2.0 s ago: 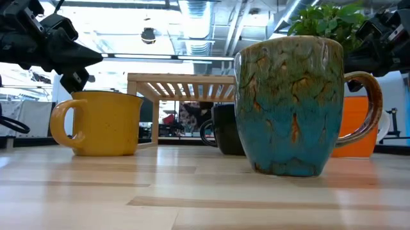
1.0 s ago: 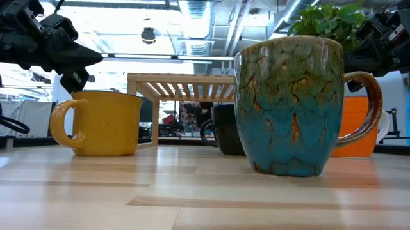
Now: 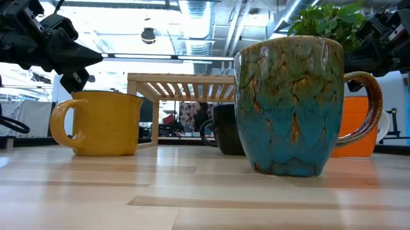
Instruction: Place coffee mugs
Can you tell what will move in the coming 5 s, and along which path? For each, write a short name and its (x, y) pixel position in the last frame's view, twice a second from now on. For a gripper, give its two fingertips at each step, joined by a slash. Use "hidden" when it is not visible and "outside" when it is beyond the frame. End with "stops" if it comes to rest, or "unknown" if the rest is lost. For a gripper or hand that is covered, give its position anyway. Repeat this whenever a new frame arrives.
orange mug with white handle: (353, 127) (353, 127) (353, 127) (353, 127) (353, 127) (353, 127) (353, 127) (353, 127) (356, 108) (366, 17) (262, 36)
robot's right gripper: (326, 65)/(323, 69) (326, 66)/(323, 69) (324, 62)/(322, 65) (325, 22)/(322, 28) (324, 7)/(321, 14) (334, 48)/(336, 65) (350, 89)/(364, 99) (352, 110)/(367, 115) (359, 118)/(361, 118) (360, 26)/(360, 28) (268, 38)/(269, 39)

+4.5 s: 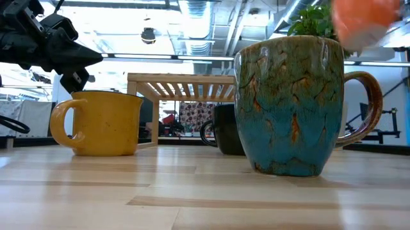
orange mug with white handle: (366, 17) (262, 36) (259, 65) (259, 66) stops
robot's right gripper: (360, 26)/(360, 28) (268, 38)/(269, 39) (268, 68)/(270, 69) (269, 69)/(270, 69) (266, 72)/(268, 72) (265, 72)/(268, 72) (261, 71)/(268, 72) (259, 69)/(267, 72) (260, 62)/(268, 65) (255, 32)/(261, 38) outside

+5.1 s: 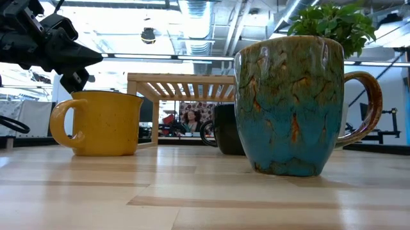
dark blue mug: hidden hidden hidden hidden hidden hidden hidden hidden (122, 0) (169, 51) (171, 68)
robot's left gripper: (100, 59)/(100, 59) (100, 59)/(100, 59) (105, 46)/(105, 46) outside outside outside outside outside outside (156, 53)/(157, 53) (157, 72)/(157, 72)

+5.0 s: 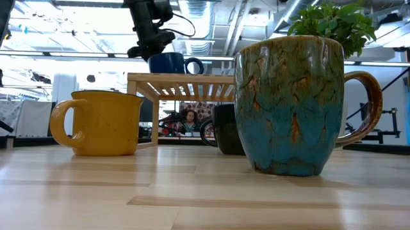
green and teal glazed mug: (297, 105) (297, 105) (297, 105) (297, 105) (297, 105) (297, 105) (297, 105) (295, 96) (281, 48) (268, 0) (233, 46)
robot's left gripper: (157, 72)/(157, 72) (154, 74)/(156, 73) (155, 73)/(156, 73) (164, 70)/(169, 67) (165, 55)/(170, 52) outside outside outside outside outside outside
robot's right gripper: outside outside outside outside outside outside (293, 17)/(304, 35) (298, 51)/(312, 70) (308, 82)/(318, 94) outside (243, 40)/(246, 41)

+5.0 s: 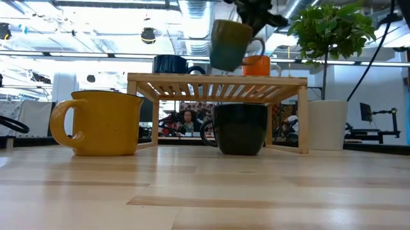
green and teal glazed mug: (233, 46) (232, 52) (226, 54) (226, 54) (226, 54) (226, 54) (226, 54) (226, 55) (225, 57) (225, 60) (225, 62)
robot's right gripper: (243, 40)/(246, 41) (243, 57)/(246, 58) (233, 52)/(244, 57) (230, 35)/(240, 41) outside (236, 20)/(236, 20) (224, 56)/(225, 56) (224, 61)/(224, 61) (221, 62)/(221, 62) (221, 65)/(221, 65) (221, 66)/(221, 66)

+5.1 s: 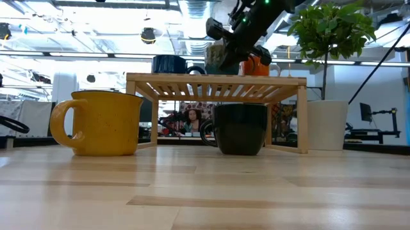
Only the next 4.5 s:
yellow mug: (101, 123) (101, 123) (101, 123) (101, 123) (101, 123) (98, 99) (93, 60) (139, 29) (157, 44) (159, 51)
robot's left gripper: outside outside outside (86, 46)/(87, 34) (76, 92)/(83, 88) (77, 106)/(86, 104) (73, 86)/(74, 86) (130, 17)/(130, 17) (151, 40)/(152, 40) (153, 48)/(154, 47)
robot's right gripper: (221, 66)/(221, 66) (216, 58)/(216, 59) (258, 16)/(258, 16) (298, 22)/(298, 23) (295, 28)/(296, 28) (296, 29)/(296, 29) (297, 29)/(297, 29) (296, 28)/(297, 29) (295, 27)/(296, 28) (294, 26)/(294, 26)

